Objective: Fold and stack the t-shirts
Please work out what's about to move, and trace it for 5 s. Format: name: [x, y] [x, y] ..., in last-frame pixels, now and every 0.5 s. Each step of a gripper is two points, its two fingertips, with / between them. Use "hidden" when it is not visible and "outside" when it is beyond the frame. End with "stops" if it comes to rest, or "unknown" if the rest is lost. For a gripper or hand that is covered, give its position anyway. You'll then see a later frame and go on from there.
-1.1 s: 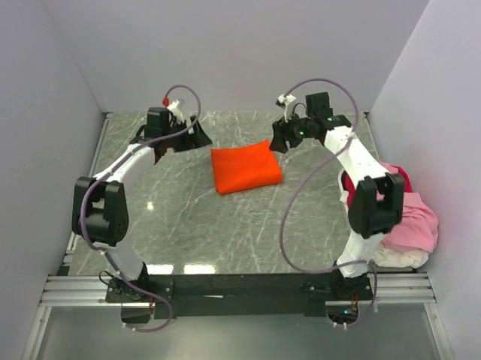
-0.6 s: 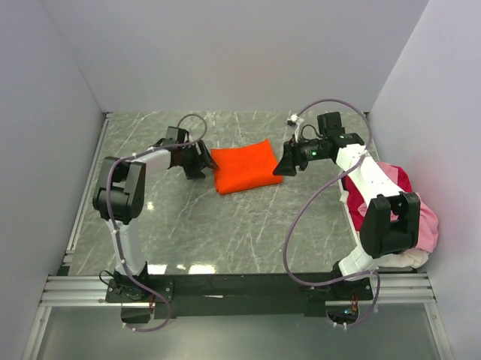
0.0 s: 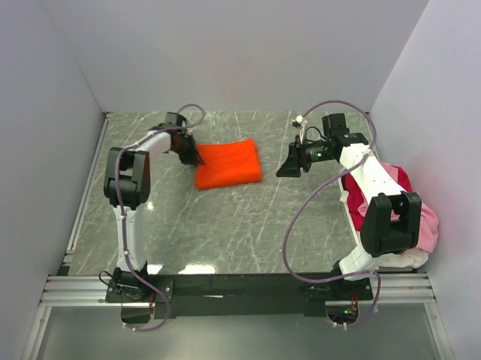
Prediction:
folded orange t-shirt: [228, 164] [173, 137] [148, 135] [146, 135] [146, 135] [144, 136] [141, 138] stops
robot's left gripper: [203, 164]/[203, 164] [148, 143]/[148, 143] [117, 147]/[125, 143] [122, 129]/[132, 123] [164, 120]/[164, 120] [174, 135]/[174, 135] [168, 144]/[169, 144] [145, 121]/[147, 119] [154, 152]/[155, 151] [145, 140]/[150, 133] [118, 141]/[139, 132]
robot's right gripper: [276, 174]/[281, 168] [278, 178]/[282, 172] [279, 179]/[283, 173] [280, 179]/[283, 173] [280, 180]/[284, 173] [280, 180]/[284, 173] [280, 181]/[284, 174] [280, 181]/[284, 175] [281, 182]/[284, 175] [281, 182]/[284, 175] [303, 161]/[320, 149]

